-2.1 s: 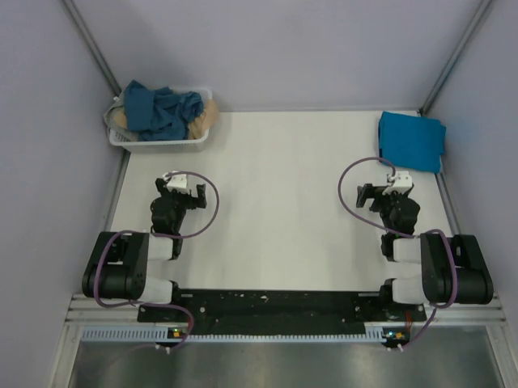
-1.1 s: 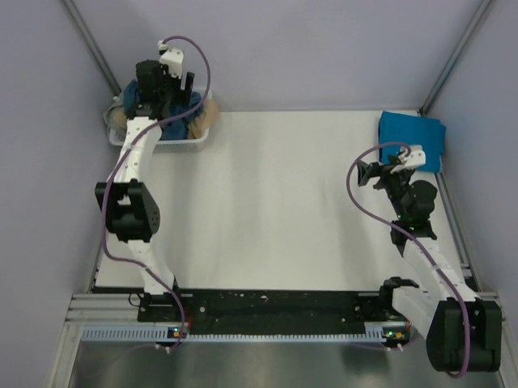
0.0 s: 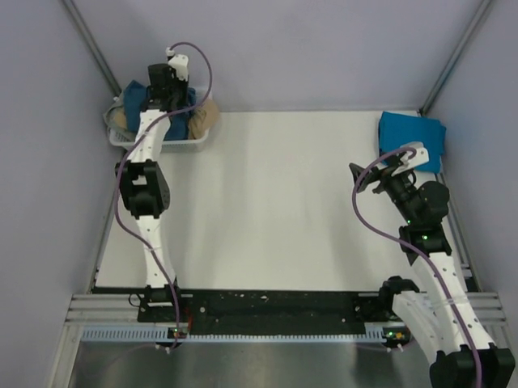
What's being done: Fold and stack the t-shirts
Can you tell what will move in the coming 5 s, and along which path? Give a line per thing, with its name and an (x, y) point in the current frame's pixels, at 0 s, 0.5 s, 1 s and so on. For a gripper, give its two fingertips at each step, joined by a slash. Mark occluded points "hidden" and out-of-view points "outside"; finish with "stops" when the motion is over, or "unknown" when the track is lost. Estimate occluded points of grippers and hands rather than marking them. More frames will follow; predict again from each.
dark blue t-shirt: (159, 112) (171, 106) (256, 230) (282, 234) (261, 219) (258, 219) (241, 180) (265, 176) (276, 200) (284, 211) (283, 206)
robot's left gripper: (184, 93)/(184, 93) (122, 21)/(122, 21) (258, 122)/(258, 122) (249, 122)/(249, 122) (200, 156)/(200, 156) (194, 165)/(194, 165) (161, 128)/(161, 128) (126, 127)/(126, 127) (171, 158)/(171, 158) (184, 133)/(200, 144) (188, 227)/(193, 251)
robot's right gripper: (351, 162)/(381, 152) (338, 173)/(364, 158) (338, 173)/(363, 162) (320, 196)/(339, 190) (289, 258)/(306, 245) (305, 257)/(307, 256) (326, 168)/(327, 168) (385, 149)/(386, 149) (355, 114)/(356, 114) (327, 139)/(344, 135) (348, 223)/(369, 225)

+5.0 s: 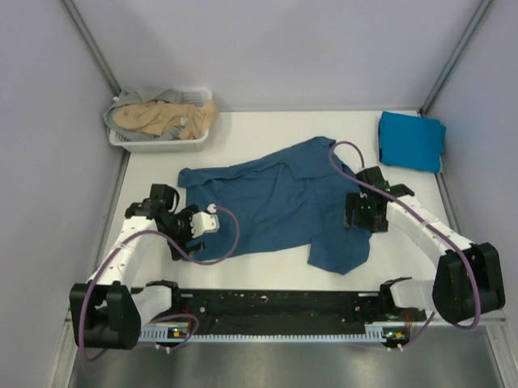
dark blue t-shirt: (283, 205) (284, 204) (286, 199) (289, 172) (277, 197) (291, 106) (322, 131) (293, 188) (291, 200) (293, 196) (293, 191)
robot's left gripper: (188, 230)/(192, 255) (191, 241)/(192, 258) (187, 223)/(187, 223) (128, 135)/(128, 135) (133, 114)/(133, 114) (141, 51)/(141, 51) (168, 131)/(168, 131) (184, 242)/(184, 242) (184, 238)/(184, 238) (188, 217)/(188, 217) (187, 217)/(187, 217)
robot's right gripper: (348, 227)/(370, 230) (348, 244)/(371, 251) (358, 220)/(359, 220) (451, 150)/(452, 150) (411, 108)/(411, 108) (429, 40)/(430, 40) (403, 140)/(404, 140) (368, 226)/(368, 226) (365, 217)/(365, 217) (361, 206)/(361, 207) (363, 195)/(363, 196)

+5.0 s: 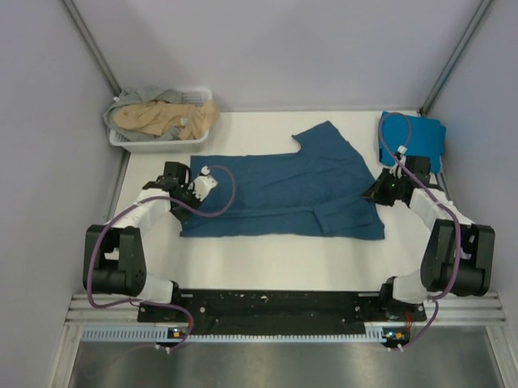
dark blue t-shirt: (293, 191) (292, 190) (292, 190) (291, 188) (285, 180) (283, 180) (283, 182) (283, 197) (280, 208) stops
robot's left gripper: (187, 216)/(187, 216) (184, 204)/(191, 210) (190, 186)/(191, 187) (189, 223)/(191, 225) (183, 221)/(187, 225) (186, 220)/(192, 234) (188, 229)/(188, 229) (183, 242)/(183, 242) (180, 254)/(182, 274) (179, 202)/(190, 214) (165, 182)/(180, 185)
robot's right gripper: (363, 196)/(363, 196) (362, 193)/(365, 195) (345, 177)/(346, 178) (306, 219)/(307, 219) (305, 204)/(305, 204) (368, 206)/(384, 214) (369, 220)/(370, 220) (382, 225)/(382, 226) (380, 222)/(394, 239) (360, 147)/(377, 154) (325, 132)/(339, 133)

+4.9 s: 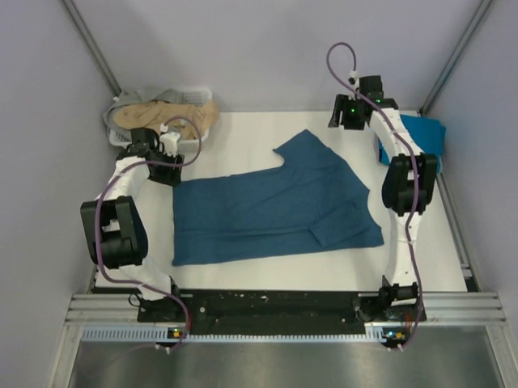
dark blue t-shirt: (282, 210) (282, 210) (282, 210) (282, 211) (282, 211) (275, 216) (282, 225) stops
robot's left gripper: (165, 179)/(180, 183) (167, 187)/(181, 189) (172, 183)/(182, 184) (171, 179)/(180, 180) (178, 185)/(178, 185) (172, 180)/(172, 180) (173, 207)/(173, 207) (174, 216)/(174, 216) (170, 210)/(177, 219) (186, 214)/(191, 221) (191, 219)/(196, 227)
robot's right gripper: (328, 127)/(342, 128) (322, 149)/(332, 149) (326, 155)/(326, 155) (324, 163)/(325, 163) (326, 160)/(326, 160) (342, 179)/(342, 179) (354, 200)/(354, 200) (355, 203)/(355, 203) (354, 207)/(364, 206) (347, 196)/(356, 195) (355, 206)/(355, 206)

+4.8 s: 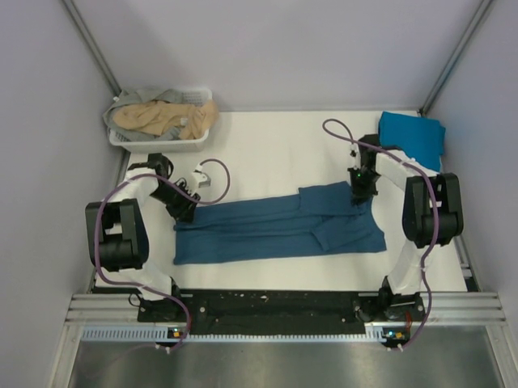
dark blue t-shirt: (283, 227) (285, 229) (285, 229) (285, 229) (284, 229) (281, 231) (280, 231) (280, 231) (276, 220) (273, 208) (270, 208)
robot's left gripper: (190, 218)/(194, 223) (193, 227)/(197, 237) (191, 228)/(194, 234) (193, 231)/(193, 231) (191, 230)/(191, 230) (188, 231)/(188, 231) (186, 220)/(191, 231) (180, 199)/(188, 207) (177, 203)/(185, 211) (176, 209)/(185, 216) (187, 219)/(190, 223)
robot's right gripper: (353, 204)/(355, 204) (355, 204)/(355, 204) (355, 204)/(357, 205) (356, 205)/(357, 205) (362, 208)/(363, 208) (362, 224)/(363, 224) (361, 220)/(371, 219) (353, 192)/(354, 192) (339, 171)/(339, 171) (327, 143)/(337, 145) (361, 183)/(363, 184)

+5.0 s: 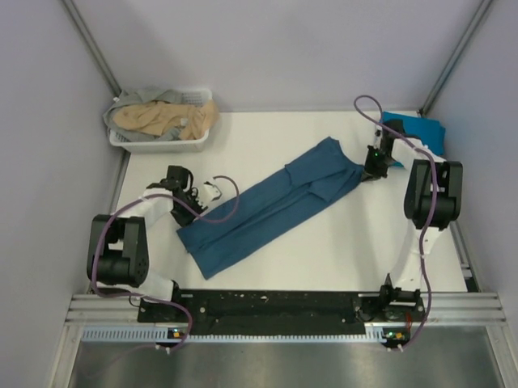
dark blue t-shirt: (270, 208) (282, 199) (282, 199) (282, 199) (282, 199) (288, 192) (294, 179) (295, 175) stops
robot's left gripper: (188, 221)/(191, 225) (221, 250)/(222, 258) (231, 240)/(228, 257) (229, 257)/(219, 276) (230, 260)/(221, 274) (235, 252)/(235, 252) (260, 198)/(260, 198) (264, 180)/(264, 180) (264, 176)/(265, 179) (258, 144)/(264, 153) (257, 202)/(254, 218)
robot's right gripper: (360, 180)/(361, 181) (332, 129)/(339, 133) (311, 162)/(321, 152) (290, 280)/(280, 259) (282, 290)/(275, 280) (282, 271)/(281, 270) (301, 210)/(301, 210) (309, 194)/(309, 194) (312, 192)/(314, 188) (323, 170)/(327, 165) (305, 228)/(306, 216)

